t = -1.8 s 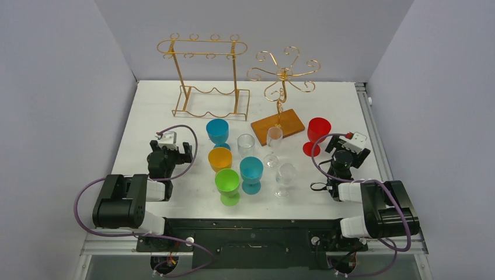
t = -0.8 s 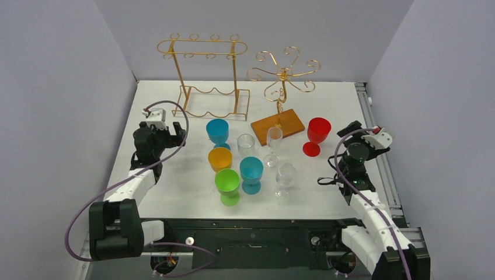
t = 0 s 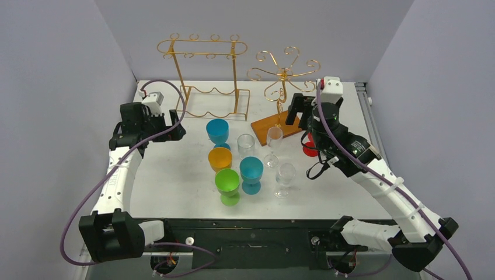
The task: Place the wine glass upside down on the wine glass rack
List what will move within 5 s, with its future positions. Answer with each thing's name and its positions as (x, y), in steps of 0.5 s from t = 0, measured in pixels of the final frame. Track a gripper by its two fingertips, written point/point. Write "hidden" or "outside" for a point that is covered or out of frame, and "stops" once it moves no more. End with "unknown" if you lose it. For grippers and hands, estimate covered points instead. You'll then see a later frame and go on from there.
clear champagne flute: (273, 145) (273, 145) (273, 145) (273, 145) (269, 141) (275, 133) (279, 125) (262, 122) (255, 126) (249, 131) (245, 134)
robot's left gripper: (164, 132)/(185, 131) (173, 129)/(194, 130) (175, 129)/(197, 131) (179, 126)/(201, 130) (184, 125)/(206, 131) (197, 122)/(217, 132) (214, 129)/(231, 144) (225, 130)/(236, 139) (227, 125)/(228, 126) (218, 98)/(220, 100) (222, 95)/(222, 98)
robot's right gripper: (290, 107)/(315, 109) (280, 123)/(296, 122) (276, 125)/(286, 125) (276, 131)/(284, 130) (278, 132)/(281, 132) (291, 134)/(293, 133) (300, 118)/(303, 117) (280, 114)/(283, 113) (278, 117)/(281, 115) (286, 132)/(302, 122) (260, 139)/(274, 120)

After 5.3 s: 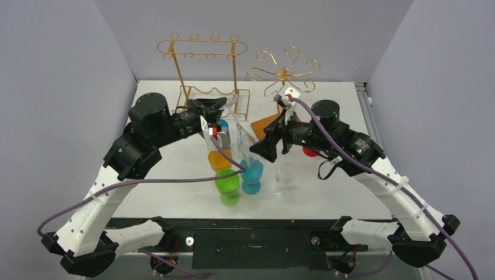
clear champagne flute: (244, 135) (247, 130) (277, 116) (285, 111) (283, 110) (277, 110) (273, 110) (276, 114) stops
robot's left gripper: (227, 100)/(227, 102) (231, 96)/(232, 98) (233, 85)/(241, 118) (224, 92)/(241, 118) (223, 94)/(242, 115) (223, 94)/(241, 115) (222, 97)/(241, 115) (221, 95)/(241, 112) (219, 95)/(240, 112) (220, 90)/(241, 108) (222, 88)/(244, 106)
robot's right gripper: (250, 148)/(262, 130) (244, 153)/(253, 139) (271, 135)/(283, 128) (282, 125)/(295, 121) (275, 124)/(288, 120) (272, 124)/(284, 120) (266, 124)/(278, 119) (269, 131)/(281, 125) (268, 129)/(280, 123) (266, 131)/(283, 124) (276, 128)/(295, 120)

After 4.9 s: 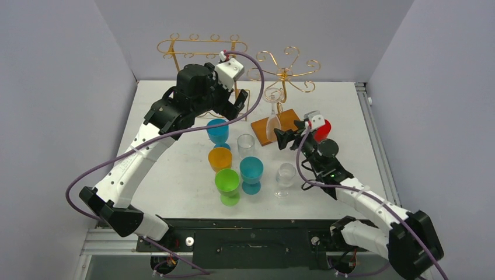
clear champagne flute: (273, 117) (270, 111) (270, 110) (269, 110) (268, 111) (264, 111) stops
robot's left gripper: (222, 88)/(244, 106) (226, 87)/(246, 102) (229, 76)/(247, 89) (236, 71)/(253, 84) (238, 67)/(254, 81) (240, 67)/(256, 81) (237, 60)/(255, 78) (226, 39)/(247, 58) (268, 58)/(287, 76) (281, 77)/(294, 88) (281, 80)/(291, 88)
robot's right gripper: (275, 128)/(294, 120) (311, 81)/(333, 78) (316, 56)/(334, 60) (313, 55)/(324, 59) (312, 59)/(316, 61) (316, 65)/(319, 67) (320, 68)/(322, 70) (321, 69)/(323, 70) (320, 69)/(322, 70) (320, 69)/(322, 70) (320, 74)/(322, 75)

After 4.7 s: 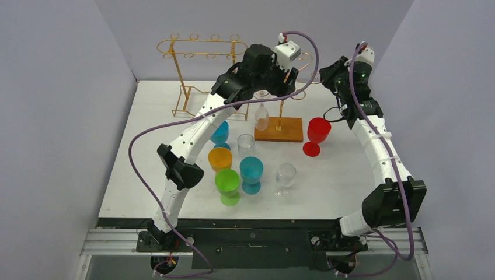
clear champagne flute: (262, 111) (260, 111) (257, 111) (254, 108) (252, 106) (251, 105) (251, 102) (251, 104) (251, 107) (256, 95) (255, 93)
robot's left gripper: (282, 80)/(294, 89) (280, 76)/(288, 82) (280, 71)/(287, 76) (284, 73)/(287, 75) (284, 72)/(287, 74) (287, 69)/(291, 73) (281, 60)/(286, 64) (277, 67)/(281, 71) (278, 74)/(282, 78) (278, 74)/(282, 77) (278, 77)/(283, 82)
robot's right gripper: (320, 71)/(322, 72) (320, 76)/(322, 77) (320, 80)/(321, 81) (316, 84)/(318, 85) (311, 85)/(314, 87) (313, 87)/(325, 94) (310, 74)/(322, 81) (302, 69)/(307, 72) (304, 70)/(307, 72) (310, 69)/(313, 72) (315, 68)/(325, 80)

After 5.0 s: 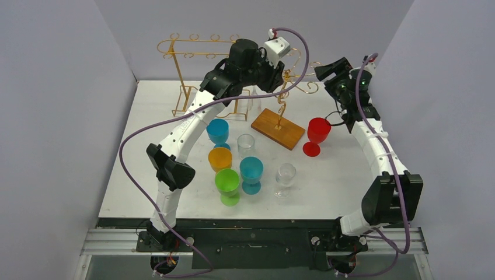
red wine glass: (316, 135) (316, 135) (316, 135) (322, 135) (336, 135) (325, 121) (303, 113) (296, 110) (291, 106) (282, 105) (270, 123)
robot's left gripper: (277, 77)/(283, 82) (257, 67)/(274, 82) (223, 88)/(243, 105) (222, 109)/(239, 127) (234, 116)/(249, 138) (256, 105)/(270, 125) (261, 103)/(274, 120) (259, 97)/(272, 111) (264, 96)/(267, 99) (258, 88)/(259, 89) (251, 93)/(251, 94)
robot's right gripper: (317, 69)/(327, 81) (341, 91)/(353, 105) (332, 126)/(345, 136) (327, 136)/(332, 138) (348, 135)/(350, 136) (352, 130)/(354, 130) (312, 109)/(313, 109) (314, 108)/(315, 108) (309, 103)/(310, 103) (297, 114)/(312, 110) (297, 140)/(312, 123)

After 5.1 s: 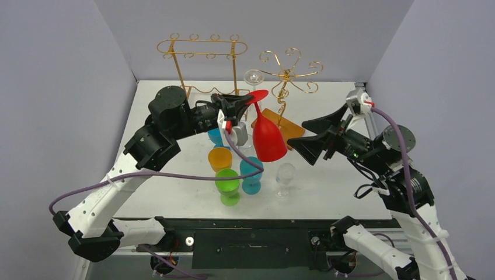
red wine glass: (266, 130) (267, 132) (270, 135) (280, 130) (296, 119) (295, 111) (291, 109) (287, 107) (283, 107) (280, 107) (282, 112)
robot's left gripper: (253, 97)/(254, 99) (263, 106)/(263, 108) (269, 112)/(269, 114) (268, 96)/(269, 118) (255, 84)/(263, 117) (244, 97)/(256, 129) stops
robot's right gripper: (288, 138)/(301, 122) (266, 144)/(276, 126) (263, 148)/(272, 128) (269, 138)/(280, 124) (286, 124)/(302, 118) (284, 113)/(301, 109) (279, 113)/(296, 109) (277, 108)/(293, 104) (273, 109)/(289, 104) (269, 112)/(285, 106) (272, 116)/(288, 110)

